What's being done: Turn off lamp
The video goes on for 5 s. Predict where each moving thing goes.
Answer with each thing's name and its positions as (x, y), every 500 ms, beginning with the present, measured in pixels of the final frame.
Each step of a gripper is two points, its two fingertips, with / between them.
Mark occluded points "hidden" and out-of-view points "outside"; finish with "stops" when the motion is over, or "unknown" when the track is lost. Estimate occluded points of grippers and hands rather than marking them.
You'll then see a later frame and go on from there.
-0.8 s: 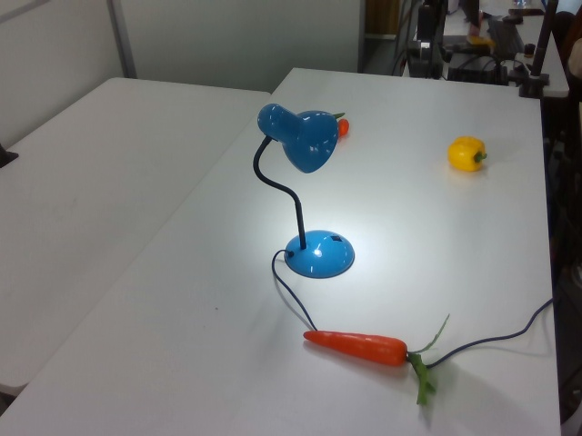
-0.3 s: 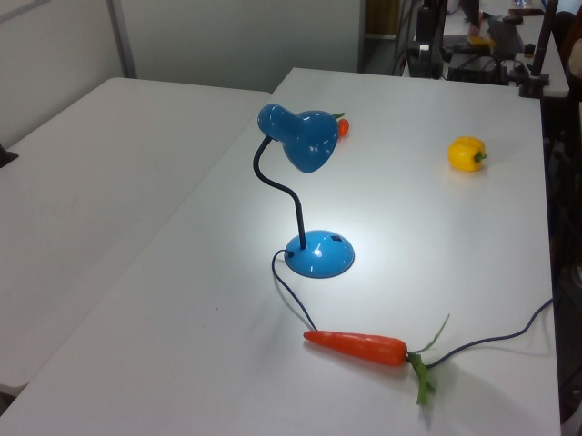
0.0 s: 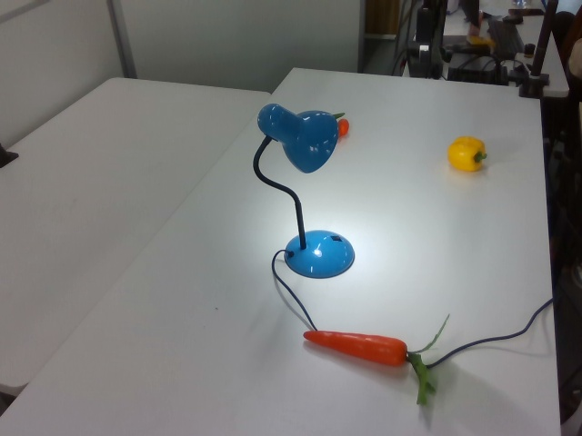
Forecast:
robot gripper: (425, 57)/(425, 54) (426, 60)/(426, 56) (428, 59)/(428, 55) (424, 67)/(424, 64) (400, 109)/(401, 106) (381, 149)/(382, 145) (368, 182)/(369, 178) (355, 211)/(357, 208) (347, 228)/(349, 225) (343, 234)/(344, 231) (343, 238)/(344, 234)

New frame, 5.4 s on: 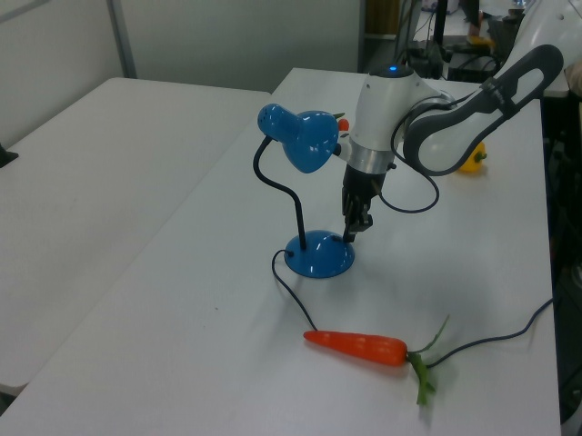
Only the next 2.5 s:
robot gripper: (348, 242)/(349, 238) (372, 226)/(373, 223) (393, 155)/(393, 151) (421, 81)/(422, 77) (426, 66)/(426, 62) (423, 63)/(424, 59)

